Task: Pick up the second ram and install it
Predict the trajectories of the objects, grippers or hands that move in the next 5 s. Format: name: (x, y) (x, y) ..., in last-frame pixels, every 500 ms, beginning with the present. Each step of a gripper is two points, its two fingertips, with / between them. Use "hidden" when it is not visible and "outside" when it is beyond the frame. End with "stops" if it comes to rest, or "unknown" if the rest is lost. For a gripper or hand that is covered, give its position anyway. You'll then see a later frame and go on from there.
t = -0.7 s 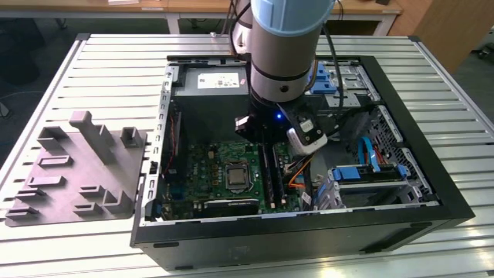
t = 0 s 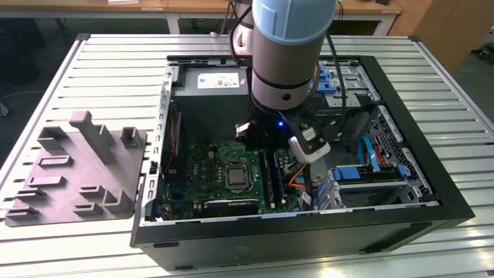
gripper: (271, 160)/(271, 160) (272, 165)/(272, 165) (273, 170)/(273, 170) (273, 175)/(273, 175) (274, 175)/(274, 175) (274, 176)/(273, 176) (274, 178)/(274, 178) stops

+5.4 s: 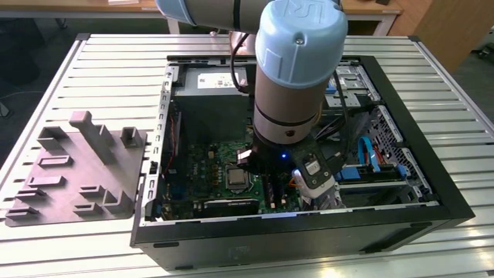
gripper: (273, 182)/(273, 182) (273, 182)/(273, 182) (273, 183)/(273, 183) (273, 183)/(273, 183) (273, 183)/(273, 183) (273, 183)/(272, 183) (273, 181)/(273, 181) (274, 178)/(274, 178) (274, 175)/(274, 175) (274, 175)/(274, 175) (273, 170)/(273, 170)

